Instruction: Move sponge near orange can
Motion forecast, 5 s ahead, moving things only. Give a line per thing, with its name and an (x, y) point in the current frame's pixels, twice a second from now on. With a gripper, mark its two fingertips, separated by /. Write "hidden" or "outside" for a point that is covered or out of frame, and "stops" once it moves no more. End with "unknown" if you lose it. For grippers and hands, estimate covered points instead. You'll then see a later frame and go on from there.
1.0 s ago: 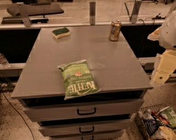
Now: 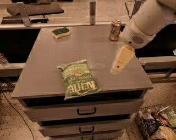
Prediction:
green and yellow sponge: (61, 33) (61, 33) (61, 33) (61, 33) (61, 33) (61, 33) (61, 33) (61, 33) (61, 33) (60, 33) (59, 29)
robot gripper with yellow fingers: (114, 73)/(121, 36) (91, 64)/(102, 33) (86, 63)/(98, 32) (71, 56)/(82, 31) (61, 49)/(72, 29) (56, 43)/(64, 27) (54, 38)/(61, 26) (52, 37)/(58, 27) (50, 37)/(56, 28) (52, 37)/(55, 30) (54, 35)/(56, 29)

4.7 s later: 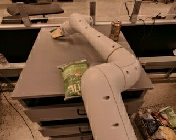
green and yellow sponge: (59, 32) (59, 28) (67, 27) (79, 29) (92, 34) (102, 38) (109, 39) (112, 40) (115, 41) (116, 42) (116, 43)
robot gripper with yellow fingers: (53, 37)/(55, 31) (55, 34)/(56, 28) (64, 33)/(64, 27) (76, 35)/(76, 29) (88, 40)/(88, 34) (98, 44)/(99, 37) (105, 44)/(105, 38) (108, 45)/(108, 39) (110, 46)/(110, 40) (111, 47)/(112, 40) (109, 47)/(111, 39)

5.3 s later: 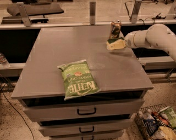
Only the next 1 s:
robot gripper with yellow fingers: (108, 48)/(111, 38) (116, 46)/(120, 37) (128, 41)/(132, 37)

